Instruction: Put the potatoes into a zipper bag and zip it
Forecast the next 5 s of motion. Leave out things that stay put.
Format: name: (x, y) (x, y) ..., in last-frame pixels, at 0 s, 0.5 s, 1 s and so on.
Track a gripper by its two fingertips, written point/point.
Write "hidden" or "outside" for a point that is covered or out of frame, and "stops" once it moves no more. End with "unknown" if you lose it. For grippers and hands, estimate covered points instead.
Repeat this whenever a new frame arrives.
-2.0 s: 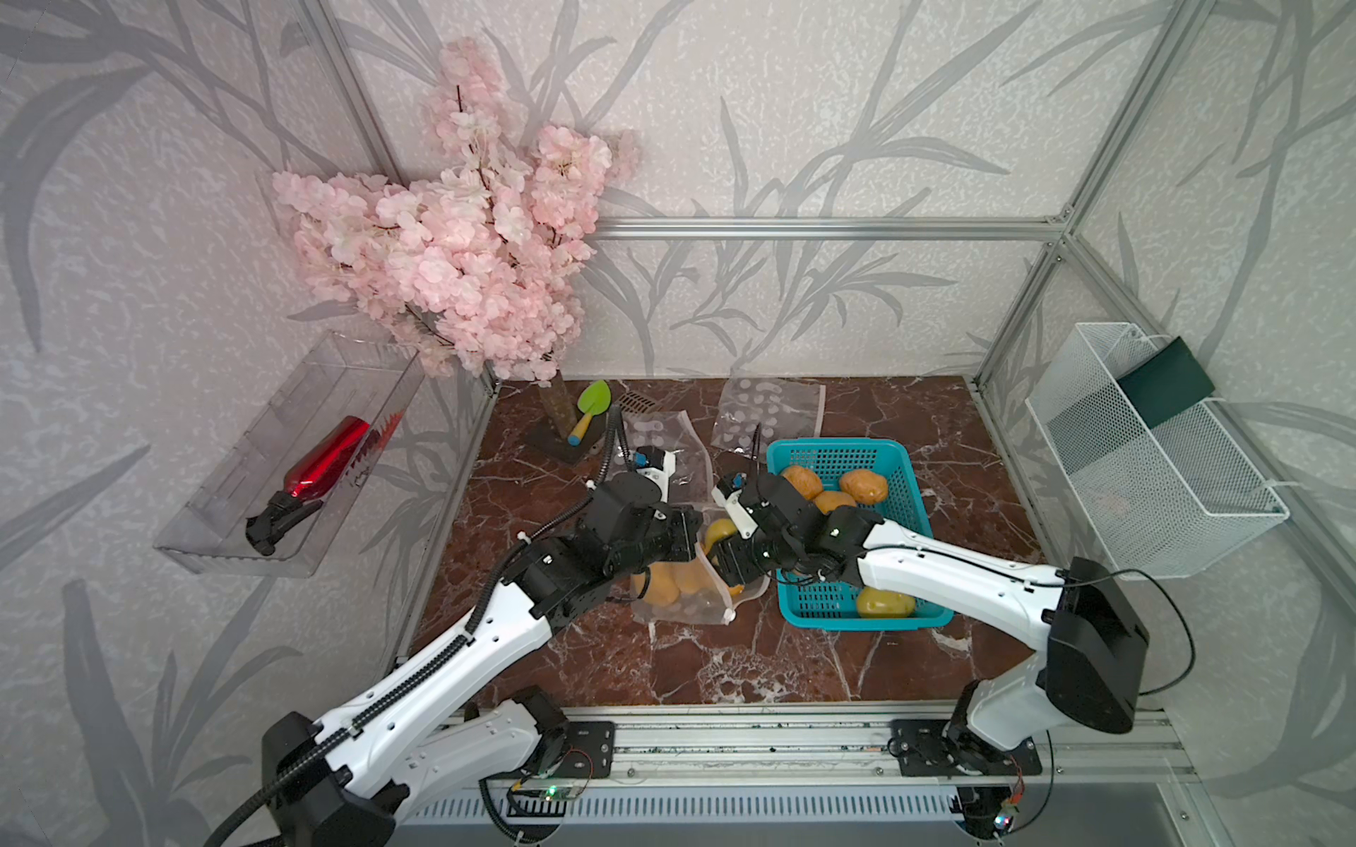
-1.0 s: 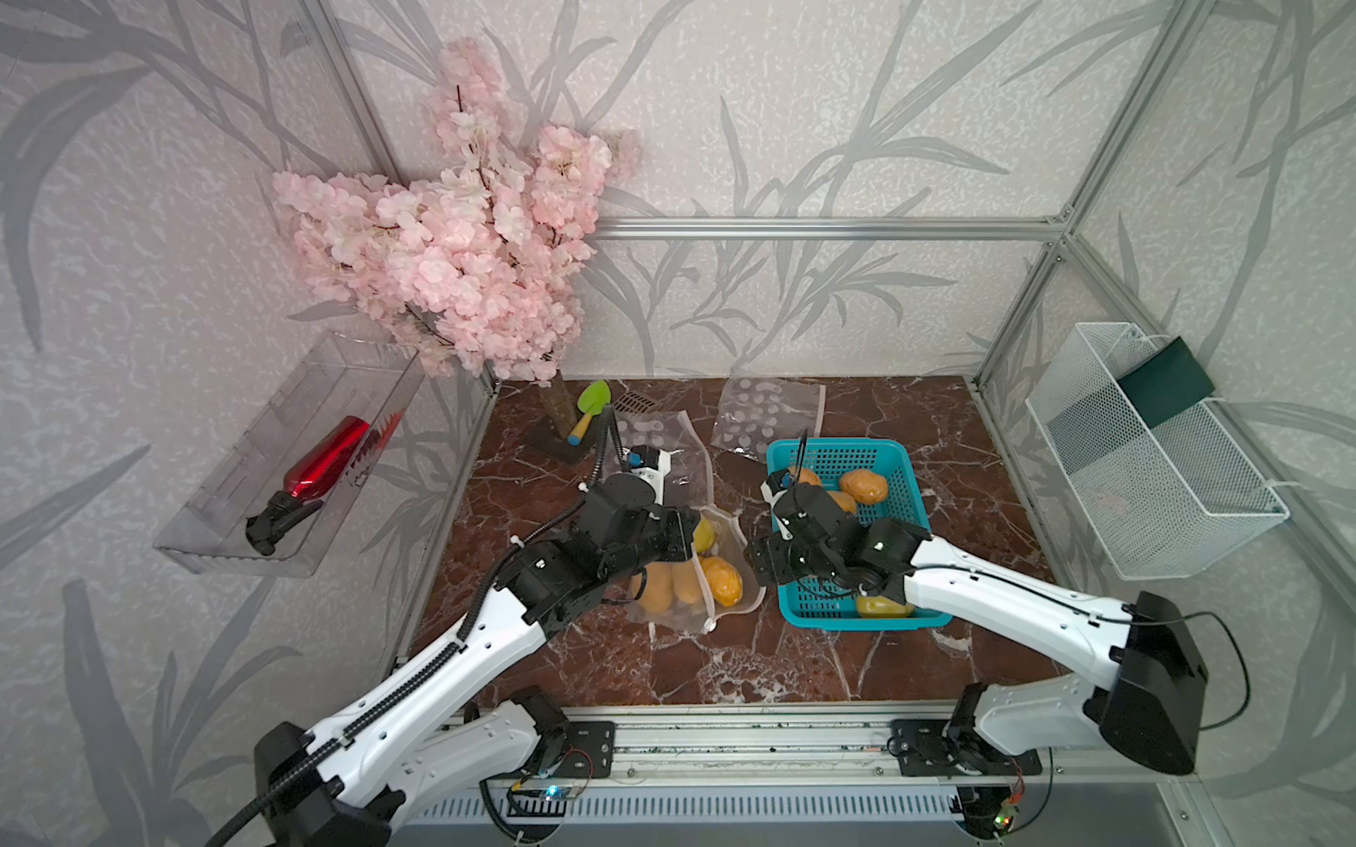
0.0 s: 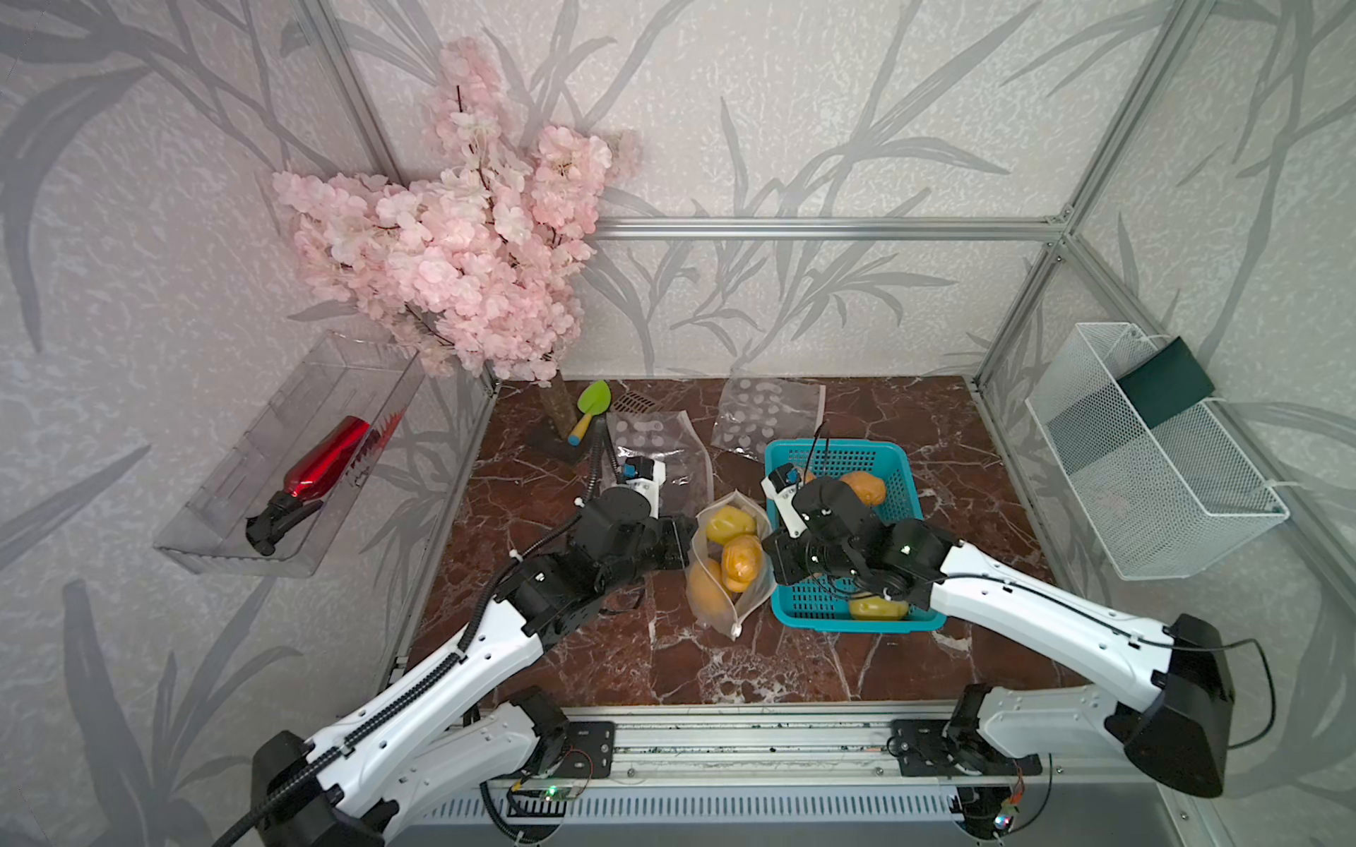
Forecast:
clear zipper bag: (725, 563) (722, 561) (711, 548) (692, 540) (686, 538) (684, 538) (683, 538) (684, 538) (696, 548) (701, 557) (701, 565)
yellow potato: (727, 525) (720, 525) (704, 527) (689, 526) (680, 527) (678, 527) (676, 527) (676, 527) (684, 546) (686, 552) (689, 559)
orange potato: (742, 561) (731, 574) (720, 546) (707, 544) (703, 544) (701, 544) (699, 544) (699, 544) (713, 558) stops
orange potato: (708, 576) (706, 574) (696, 559) (681, 548) (673, 555) (671, 555) (670, 555) (670, 555) (683, 567) (686, 576) (682, 580)
robot's left gripper: (695, 523)/(696, 523) (687, 518)/(688, 518) (662, 513)/(663, 513) (633, 517)/(635, 516) (630, 515)/(631, 514) (630, 515)/(631, 514) (629, 514)/(630, 513) (630, 515)/(631, 515) (618, 539)/(650, 515) (643, 553)/(677, 518) (673, 560)/(703, 529)
robot's right gripper: (762, 546)/(765, 545) (747, 539)/(749, 538) (717, 541)/(760, 513) (719, 600)/(753, 554) (702, 593)/(726, 553) (705, 578)/(724, 550) (711, 566)/(722, 552) (716, 562)/(723, 553) (726, 552)/(728, 550) (730, 558)/(732, 556) (721, 566)/(722, 564)

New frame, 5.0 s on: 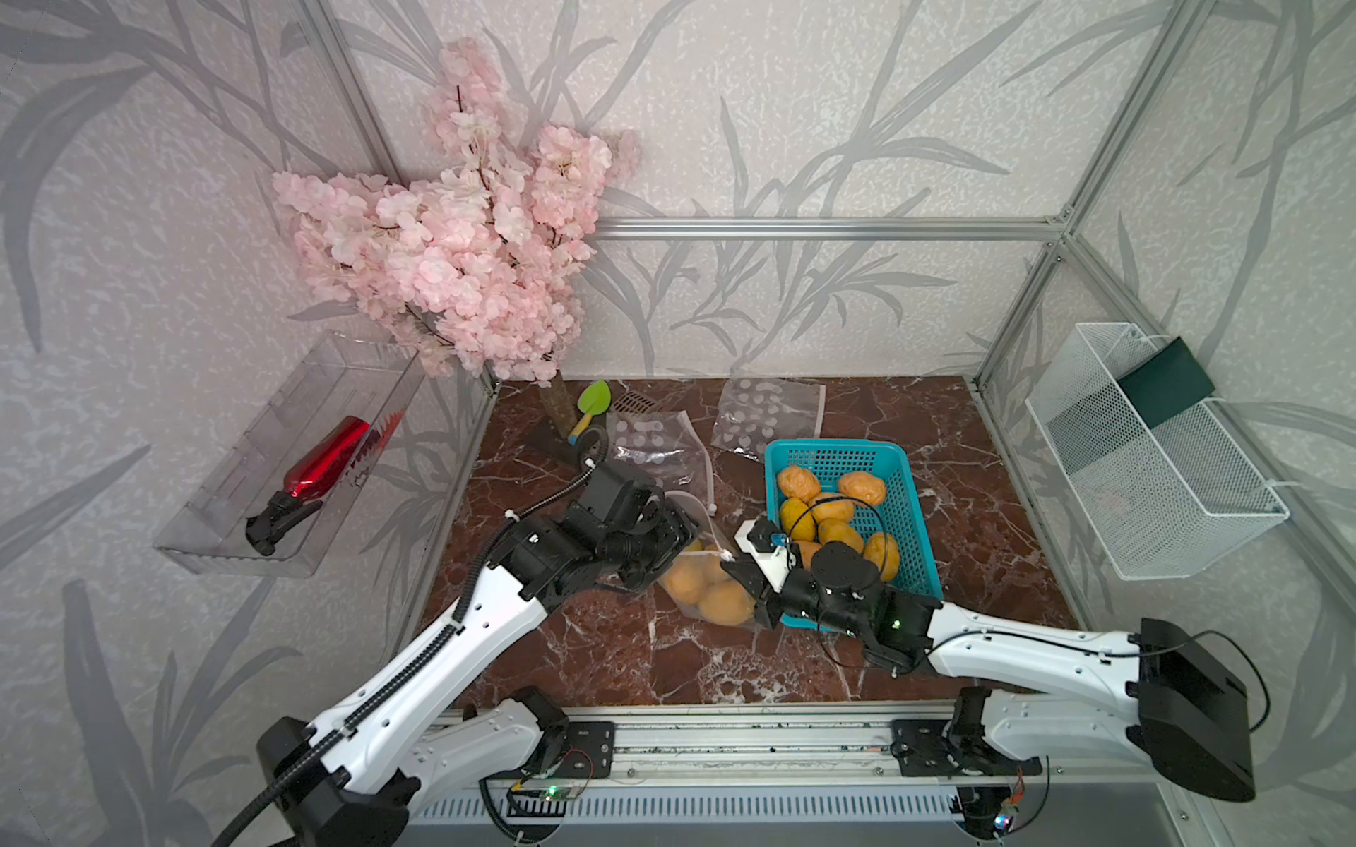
clear zipper bag: (701, 565) (699, 577) (697, 585) (697, 587) (697, 587) (699, 587) (705, 587) (707, 576) (696, 560) (675, 564) (636, 576)
yellow potato: (689, 559) hidden hidden hidden hidden hidden hidden hidden (670, 548) (652, 555) (604, 576)
orange potato: (716, 567) (713, 573) (713, 577) (714, 578) (714, 578) (716, 578) (719, 576) (716, 565) (706, 552) (693, 557) (652, 568)
orange potato: (725, 603) (713, 610) (706, 614) (706, 614) (706, 614) (707, 614) (715, 613) (719, 604) (716, 592) (703, 598) (664, 612)
orange potato: (682, 580) (680, 580) (678, 580) (678, 580) (678, 580) (680, 580) (685, 579) (684, 572) (674, 563) (659, 572) (620, 590)
robot's left gripper: (673, 560)/(703, 529) (697, 557)/(720, 534) (710, 554)/(732, 534) (721, 554)/(733, 544) (725, 555)/(733, 548) (732, 556)/(737, 552) (732, 554)/(736, 551) (709, 535)/(713, 533) (671, 513)/(674, 511) (611, 498)/(614, 495) (561, 517)/(564, 513)

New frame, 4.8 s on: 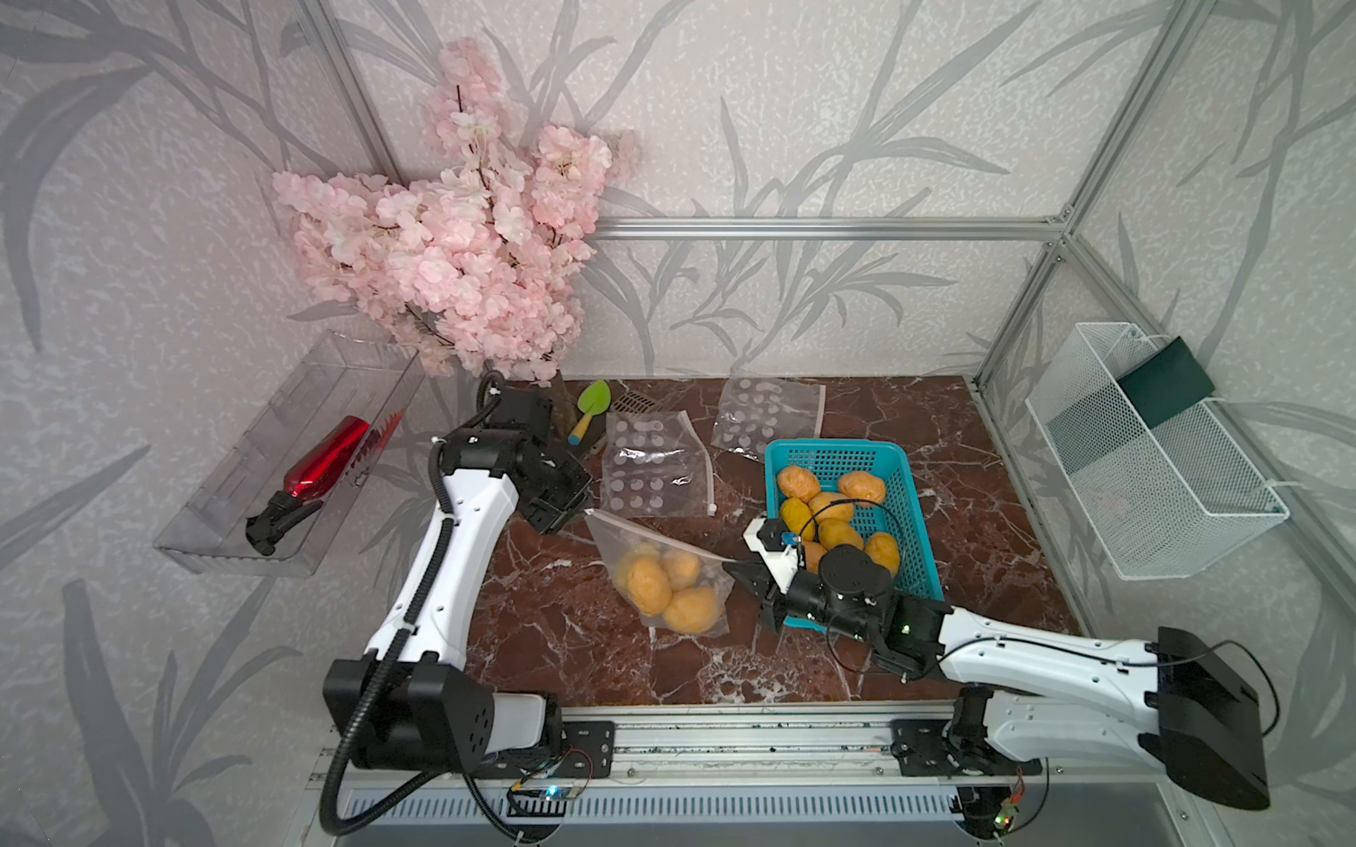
clear zipper bag: (661, 572) (597, 582) (590, 571) (595, 561) stops
clear dotted zipper bag: (657, 464) (657, 464) (657, 464) (657, 464) (657, 464) (657, 464) (657, 464) (660, 464) (661, 464) (666, 488) (697, 519)
yellow potato: (636, 567) (557, 589) (552, 590) (555, 584) hidden (555, 584) (555, 584) (555, 584) (555, 584) (555, 584) hidden
orange potato: (680, 567) (610, 570) (606, 566) (612, 559) (612, 559) hidden hidden hidden hidden (612, 559) hidden
orange potato: (691, 610) (625, 614) (619, 604) stops
orange potato: (646, 584) (581, 599) (575, 584) (581, 572) (581, 572) hidden hidden hidden (581, 572) stops
robot's left gripper: (585, 508)/(588, 505) (526, 527)/(530, 524) (518, 514)/(525, 504) (543, 466)/(586, 427) (626, 415)/(672, 406) (662, 430)/(698, 430) (686, 451)/(721, 451) (696, 450)/(717, 450) (706, 453)/(707, 453) (703, 467)/(704, 467) (736, 498)/(738, 498)
robot's right gripper: (723, 566)/(725, 564) (665, 580)/(667, 578) (664, 583)/(697, 550) (744, 574)/(785, 536) (814, 550)/(868, 519) (794, 553)/(845, 518) (786, 556)/(836, 520) (789, 561)/(838, 525) stops

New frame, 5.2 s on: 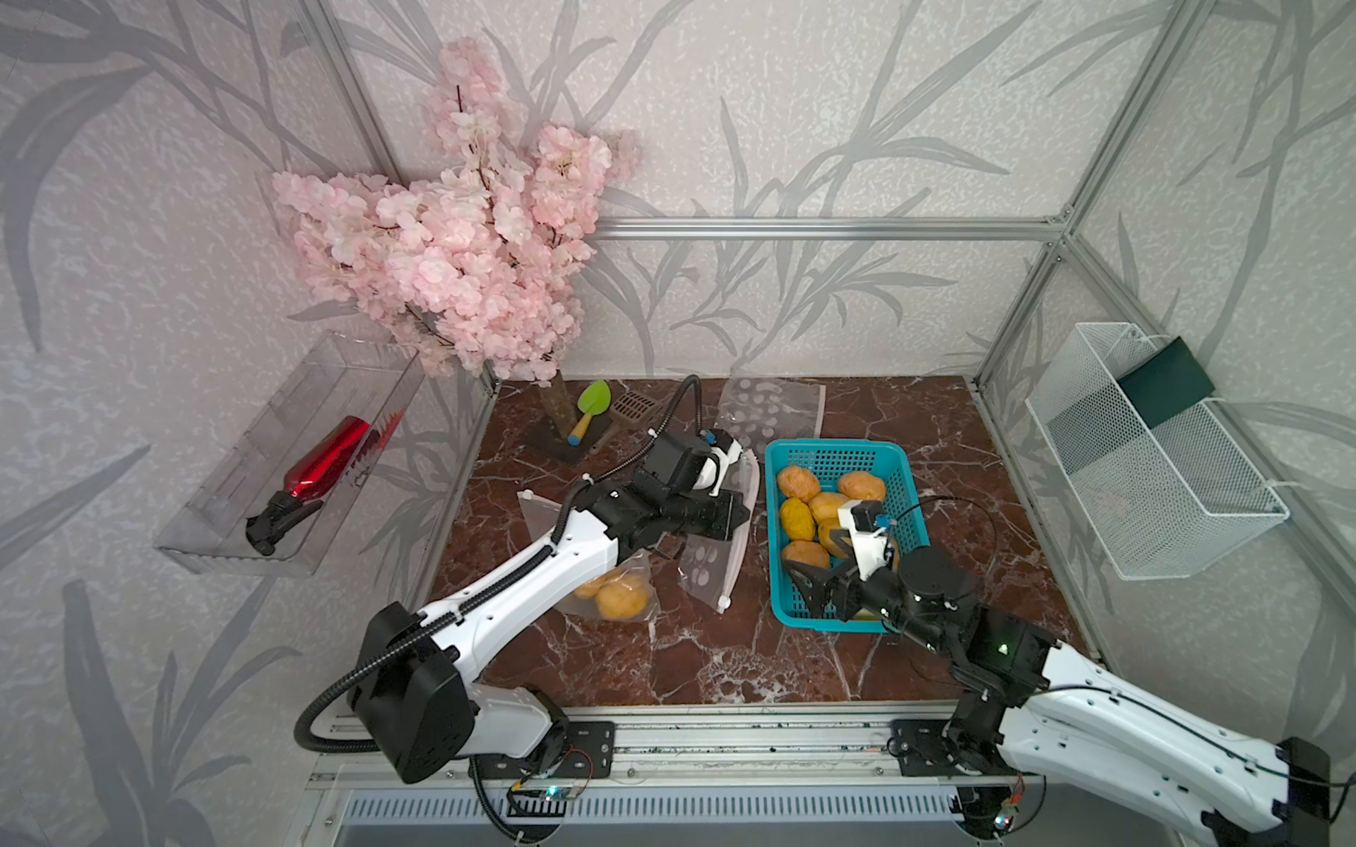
robot's right gripper: (787, 561)/(831, 534) (777, 526)/(797, 517) (764, 498)/(770, 496) (759, 495)/(763, 493) (761, 501)/(765, 499) (763, 501)/(765, 499) (765, 501)/(765, 501) (777, 502)/(778, 502) (783, 511)/(788, 508) (757, 497)/(760, 495) (757, 495)/(759, 493)

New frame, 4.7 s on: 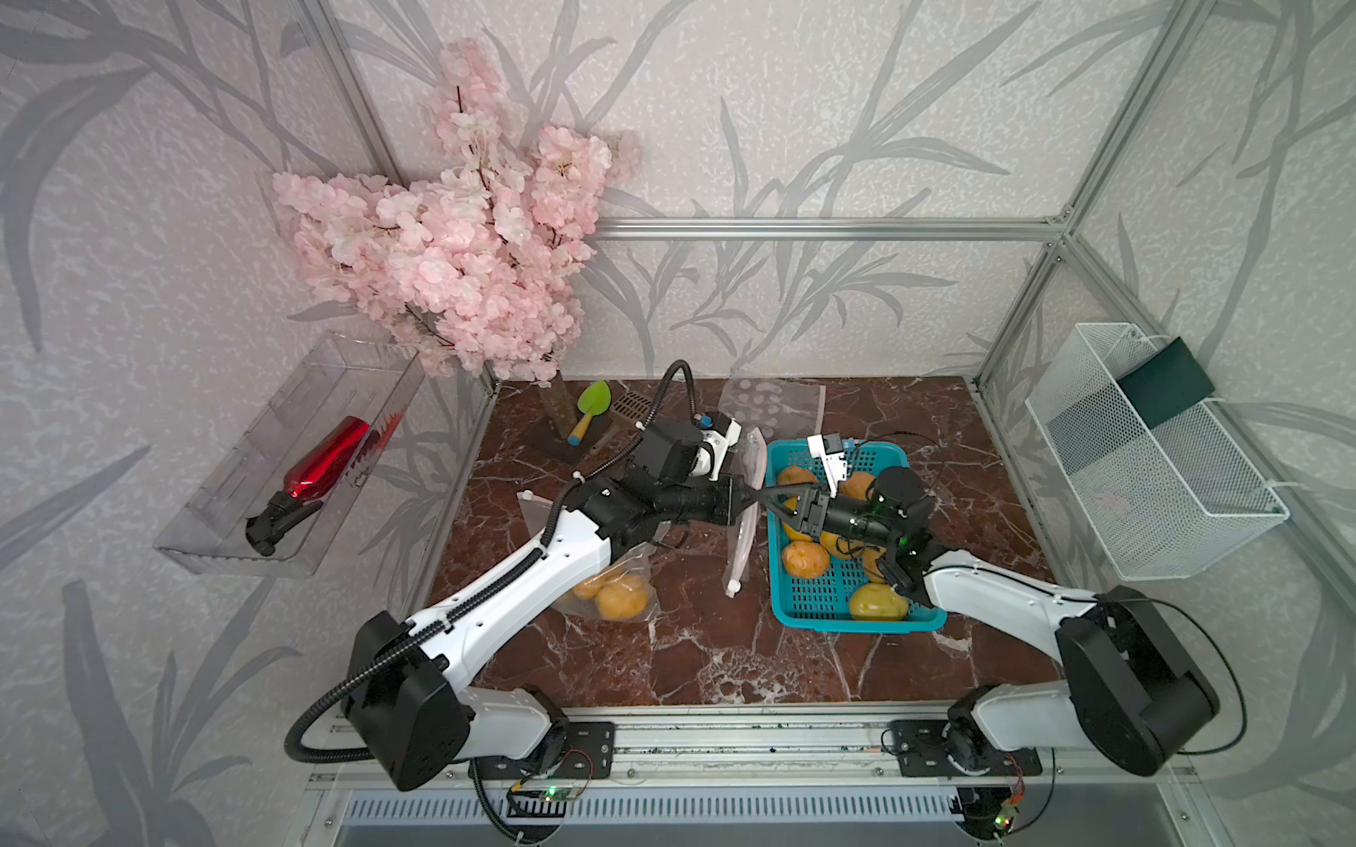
robot's left gripper: (757, 497)/(758, 497) (757, 495)/(758, 496) (759, 495)/(760, 496) (760, 499)/(761, 500) (760, 500)/(761, 500) (759, 498)/(761, 498) (759, 498)/(761, 498) (758, 496)/(759, 496) (744, 494)/(768, 497) (722, 494)/(753, 502) (739, 513)/(770, 526)

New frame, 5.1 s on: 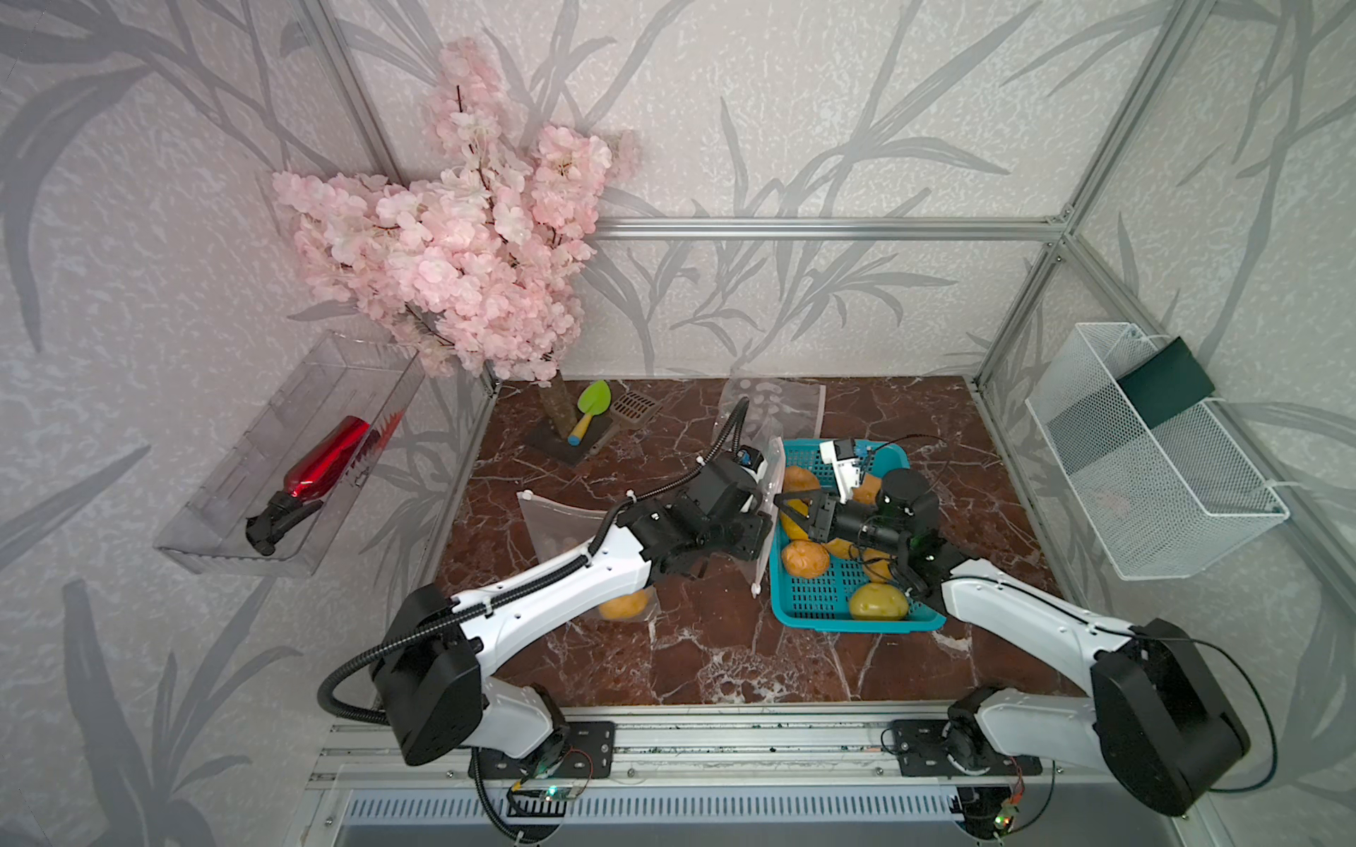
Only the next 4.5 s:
clear dotted zipper bag: (750, 512) (748, 508) (750, 511) (747, 516) (724, 526) (704, 525) stops
robot's left gripper: (740, 514)/(770, 528) (745, 513)/(753, 517) (757, 504)/(759, 504) (722, 489)/(724, 489) (687, 503)/(688, 503) (682, 503)/(684, 503) (689, 507)/(690, 507) (684, 507)/(686, 507) (683, 498)/(684, 498) (693, 502)/(695, 502)
robot's right gripper: (774, 500)/(774, 500) (774, 501)/(775, 501) (774, 503)/(774, 502) (797, 510)/(798, 509) (781, 531)/(783, 530) (756, 546)/(784, 530) (731, 546)/(765, 518) (727, 510)/(757, 495) (730, 488)/(758, 479) (756, 468)/(810, 456)

